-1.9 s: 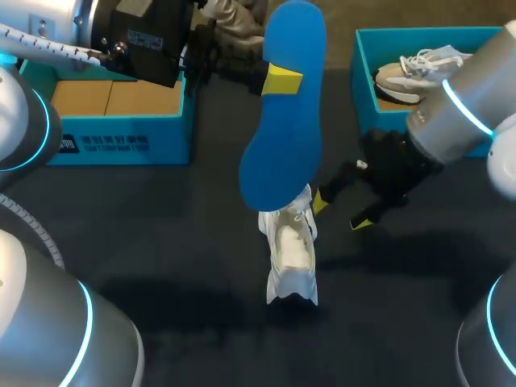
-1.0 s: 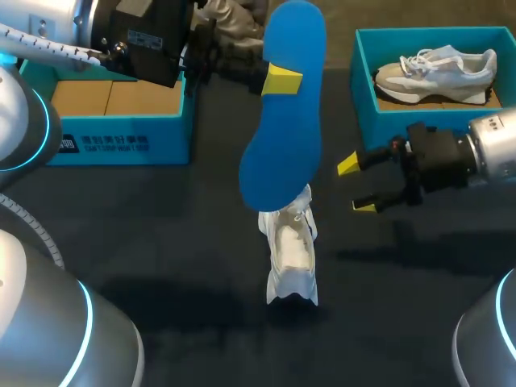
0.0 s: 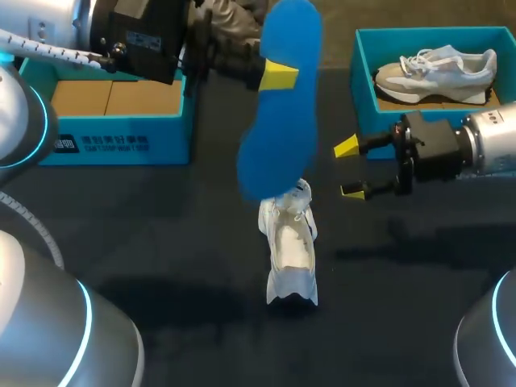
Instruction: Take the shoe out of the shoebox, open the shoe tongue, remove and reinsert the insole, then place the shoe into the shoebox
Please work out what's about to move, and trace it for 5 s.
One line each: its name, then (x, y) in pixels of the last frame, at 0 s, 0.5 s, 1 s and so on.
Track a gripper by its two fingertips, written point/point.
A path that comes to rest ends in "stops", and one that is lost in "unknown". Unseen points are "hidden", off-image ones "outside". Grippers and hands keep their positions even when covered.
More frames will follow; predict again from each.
black and blue insole: (282, 104) (269, 72) (262, 79) (256, 96) (244, 111) (241, 125) (252, 140) (251, 145) (250, 150) (245, 160) (244, 167)
robot's left gripper: (295, 74)/(295, 76) (277, 47)/(277, 50) (267, 67)/(267, 71) (261, 86)/(260, 90) (241, 113)/(240, 117) (245, 134)/(244, 137) (259, 153)/(258, 155) (260, 166)/(259, 168) (257, 167)/(256, 168) (248, 185)/(248, 186) (246, 190)/(246, 191)

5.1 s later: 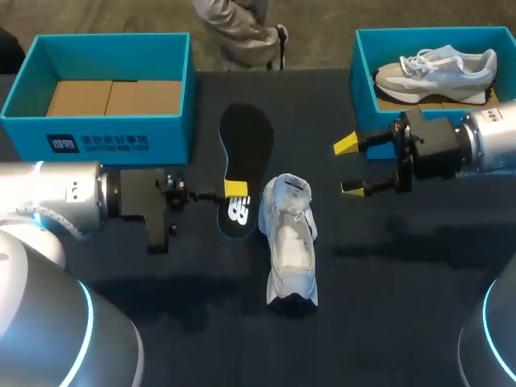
black and blue insole: (244, 168) (244, 169) (244, 169) (244, 170) (244, 167) (244, 164) (245, 165) (246, 167) (248, 171) (253, 182) (253, 185)
robot's left gripper: (246, 190)/(246, 191) (246, 190)/(245, 190) (246, 189)/(245, 190) (246, 190)/(246, 190) (246, 189)/(246, 190) (246, 189)/(245, 190) (246, 189)/(245, 190) (245, 189)/(245, 189) (228, 182)/(219, 194) (191, 158)/(170, 181) (189, 150)/(157, 173)
robot's right gripper: (334, 152)/(340, 186) (299, 151)/(303, 179) (284, 148)/(289, 176) (253, 153)/(259, 173) (242, 152)/(246, 165) (240, 155)/(242, 163) (243, 156)/(245, 163) (244, 159)/(245, 161) (249, 167)/(249, 169) (254, 181)/(254, 182) (253, 181)/(254, 182)

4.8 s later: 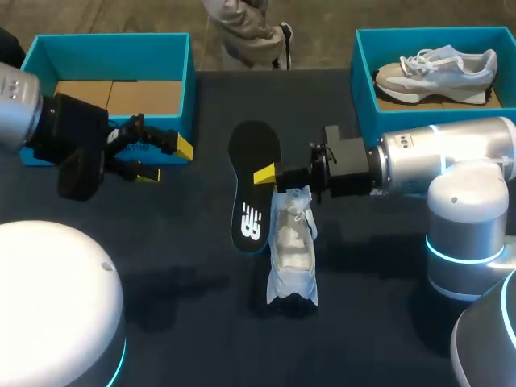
robot's left gripper: (189, 154)/(159, 175) (193, 121)/(157, 148) (222, 88)/(180, 117) (253, 79)/(205, 100) (273, 86)/(220, 94) (261, 86)/(208, 91) (230, 105)/(185, 119) (215, 100)/(186, 127) (206, 127)/(190, 158) (205, 134)/(197, 164) (223, 141)/(221, 172)

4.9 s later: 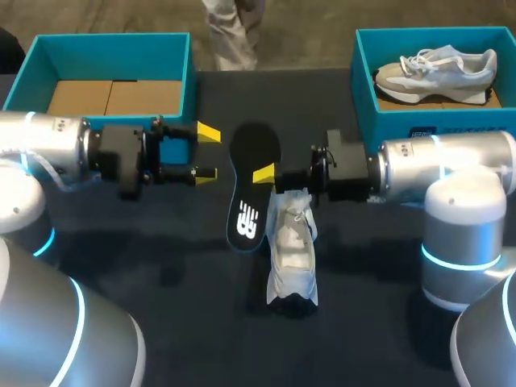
black and blue insole: (252, 185) (251, 189) (249, 192) (248, 191) (246, 191) (246, 192) (236, 201) (221, 223) (224, 235) (230, 249) (239, 260)
robot's left gripper: (220, 139)/(217, 173) (235, 154)/(233, 171) (239, 156)/(238, 169) (243, 158)/(242, 165) (247, 159)/(247, 163) (249, 159)/(249, 162) (241, 172)/(240, 174) (230, 192)/(229, 195) (231, 196)/(230, 198) (244, 220)/(243, 223) (253, 231)/(252, 234)
robot's right gripper: (253, 180)/(253, 182) (251, 188)/(252, 189) (249, 190)/(249, 191) (246, 190)/(246, 191) (246, 190)/(246, 191) (247, 190)/(248, 194) (265, 183)/(273, 208) (299, 179)/(310, 201) (308, 182)/(319, 202) (341, 209)/(349, 211) (350, 222)/(360, 221)

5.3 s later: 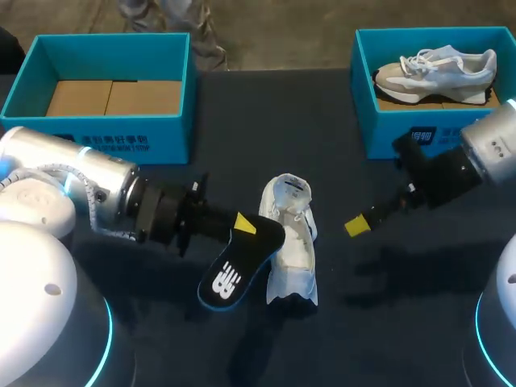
black and blue insole: (242, 259) (245, 261) (248, 263) (251, 265) (256, 260) (262, 254) (267, 255) (275, 254) (281, 251) (286, 249) (293, 247)
robot's left gripper: (255, 233)/(254, 236) (261, 242)/(260, 245) (261, 243)/(260, 246) (261, 250)/(261, 254) (265, 248)/(265, 251) (268, 247)/(267, 250) (271, 253)/(271, 256) (277, 251)/(277, 254) (285, 249)/(284, 252) (288, 247)/(288, 251) (297, 245)/(297, 248)
robot's right gripper: (349, 234)/(359, 225) (345, 271)/(354, 244) (344, 281)/(349, 248) (344, 307)/(351, 269) (342, 310)/(352, 272) (337, 308)/(348, 270) stops

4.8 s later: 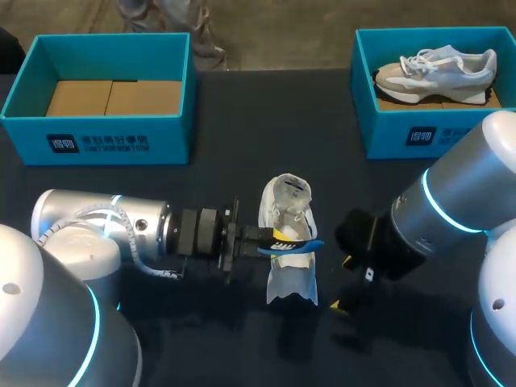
black and blue insole: (290, 247) (296, 247) (303, 248) (307, 248) (310, 248) (306, 251) (303, 254) (304, 258) (302, 265) (305, 271) (308, 277)
robot's left gripper: (293, 245)/(293, 248) (301, 243)/(301, 246) (306, 240)/(306, 243) (307, 239)/(307, 242) (309, 239)/(309, 242) (307, 245)/(307, 248) (304, 245)/(304, 248) (305, 248)/(305, 251) (304, 253)/(304, 256) (304, 257)/(304, 260) (307, 260)/(307, 263)

